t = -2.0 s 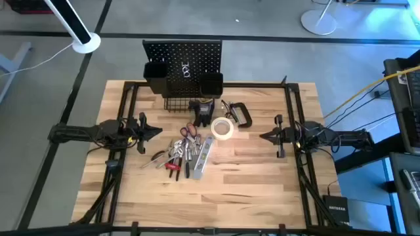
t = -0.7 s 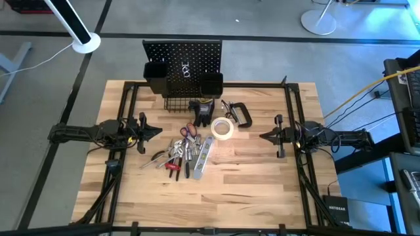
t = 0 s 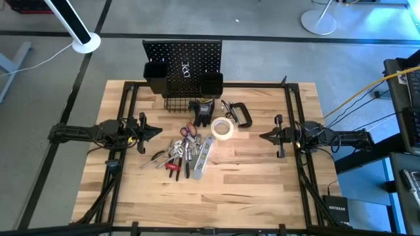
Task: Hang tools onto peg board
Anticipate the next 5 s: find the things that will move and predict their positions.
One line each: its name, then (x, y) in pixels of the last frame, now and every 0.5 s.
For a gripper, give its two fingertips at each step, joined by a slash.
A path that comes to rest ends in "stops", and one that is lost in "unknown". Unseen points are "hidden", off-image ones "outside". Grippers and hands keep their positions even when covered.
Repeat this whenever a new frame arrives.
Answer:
robot's right gripper: (260, 137)/(260, 137) (260, 137)/(260, 136) (261, 135)/(261, 135) (261, 129)/(261, 128) (251, 129)/(251, 129) (232, 131)/(232, 131) (223, 135)/(223, 133) (222, 135)/(223, 127) (222, 138)/(223, 130) (221, 143)/(222, 135) (234, 142)/(234, 134)

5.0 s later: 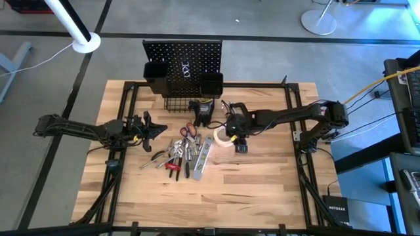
white tape roll: (225, 136) (225, 136) (224, 135) (229, 140) (228, 134) (224, 126) (220, 120) (213, 117) (209, 117) stops
robot's left gripper: (168, 128)/(168, 128) (168, 128)/(168, 128) (168, 127)/(168, 127) (168, 126)/(168, 126) (167, 125)/(167, 125) (172, 130)/(172, 130) (192, 129)/(192, 129) (199, 129)/(200, 132) (200, 123)/(203, 127) (199, 126)/(202, 131) (197, 128)/(201, 133)
robot's right gripper: (234, 142)/(234, 134) (232, 135)/(237, 128) (231, 134)/(234, 130) (233, 136)/(235, 133) (231, 129)/(233, 126) (229, 117)/(232, 114) (222, 108)/(225, 105) (216, 105)/(219, 102) stops

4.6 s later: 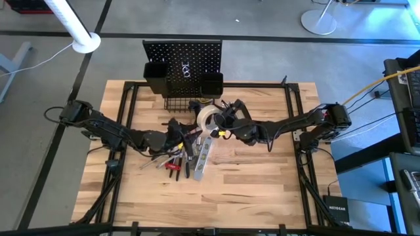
white tape roll: (209, 119) (208, 119) (207, 119) (207, 119) (207, 121) (202, 131) (198, 137) (191, 134) (184, 127) (192, 132) (214, 146)
robot's left gripper: (199, 128)/(202, 133) (195, 126)/(199, 131) (202, 131)/(204, 137) (193, 120)/(198, 124) (193, 122)/(198, 128) (195, 136)/(197, 144) (196, 143)/(196, 149) (194, 145)/(194, 148) (187, 131)/(189, 134) (190, 147)/(191, 150) (214, 151)/(214, 154)
robot's right gripper: (212, 108)/(215, 104) (214, 106)/(217, 103) (209, 107)/(212, 104) (209, 111)/(212, 108) (209, 112)/(211, 109) (200, 123)/(202, 118) (194, 128)/(195, 124) (196, 130)/(198, 122) (203, 138)/(203, 129) (217, 146)/(217, 137) (249, 149)/(250, 140)

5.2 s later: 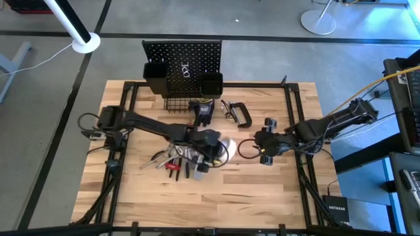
white tape roll: (225, 149) (224, 144) (224, 143) (224, 142) (225, 142) (227, 140) (222, 130) (217, 120) (214, 116) (211, 119) (207, 121)
robot's left gripper: (222, 158)/(221, 161) (222, 152)/(220, 155) (223, 147)/(220, 155) (198, 141)/(198, 149) (189, 142)/(191, 150) (191, 141)/(194, 149) (200, 133)/(205, 140) (200, 119)/(206, 124) (201, 116)/(206, 121) stops
robot's right gripper: (253, 146)/(254, 138) (247, 143)/(250, 135) (243, 140)/(246, 132) (232, 137)/(238, 129) (229, 138)/(234, 131) (230, 135)/(232, 132) (227, 121)/(229, 118) (225, 108)/(228, 106) (219, 109)/(222, 107) (215, 116)/(218, 113) (213, 120)/(216, 116)

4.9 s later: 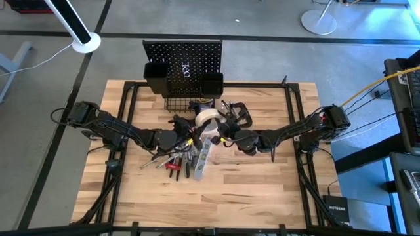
white tape roll: (209, 121) (200, 120) (191, 119) (183, 113) (180, 105) (178, 105) stops
robot's left gripper: (201, 115)/(206, 119) (199, 117)/(204, 122) (181, 120)/(185, 126) (177, 105)/(180, 111) (175, 99)/(177, 104) (175, 99)/(176, 104) (175, 98)/(176, 107) (173, 96)/(175, 105) (172, 98)/(175, 107) (171, 113)/(175, 122) (170, 110)/(174, 119)
robot's right gripper: (213, 119)/(216, 116) (213, 122)/(218, 116) (220, 135)/(224, 128) (224, 137)/(228, 130) (226, 138)/(230, 131) (226, 139)/(229, 132) stops

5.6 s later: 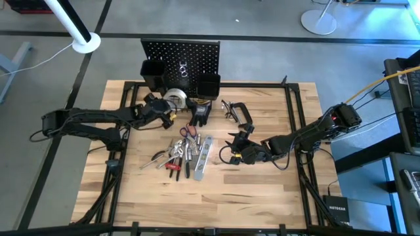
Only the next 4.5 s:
robot's left gripper: (166, 103)/(172, 111) (170, 114)/(175, 122) (163, 137)/(167, 145) (160, 148)/(164, 156) (171, 159)/(173, 168) (185, 153)/(186, 163) (197, 145)/(199, 155) (200, 144)/(203, 153) (208, 143)/(210, 153) (201, 133)/(206, 141)
robot's right gripper: (225, 141)/(228, 134) (225, 141)/(228, 134) (225, 141)/(228, 134) (226, 141)/(228, 134) (225, 141)/(228, 134) (224, 143)/(226, 136) (222, 140)/(224, 133) (221, 144)/(223, 134) (221, 147)/(222, 137) (217, 144)/(219, 134)

